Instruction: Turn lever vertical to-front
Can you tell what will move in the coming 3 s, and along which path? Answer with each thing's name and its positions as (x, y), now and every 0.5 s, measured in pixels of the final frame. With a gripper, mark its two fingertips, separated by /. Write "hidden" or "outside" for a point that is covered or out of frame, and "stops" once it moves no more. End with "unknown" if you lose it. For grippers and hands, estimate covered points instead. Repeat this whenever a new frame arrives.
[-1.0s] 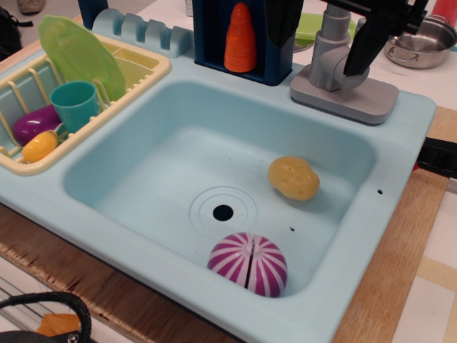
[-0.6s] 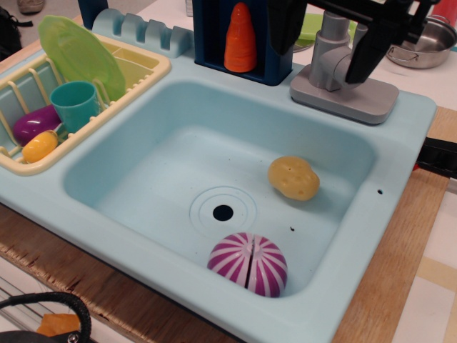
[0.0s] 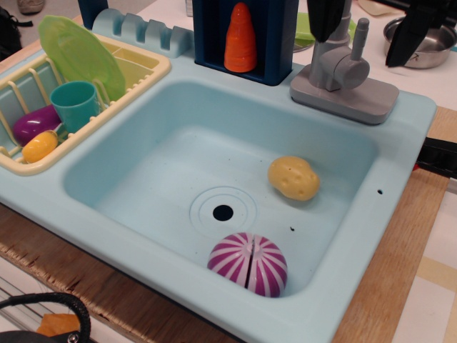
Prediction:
grey faucet lever: (354, 61) (354, 61) (354, 61) (353, 62) (349, 65) (346, 69) (343, 70)
black robot gripper: (322, 41)/(394, 66) (335, 23)/(398, 47) (348, 39)/(377, 49) (347, 45)/(367, 51) (330, 56)/(350, 62) (303, 72)/(322, 77) (236, 106)/(248, 109)

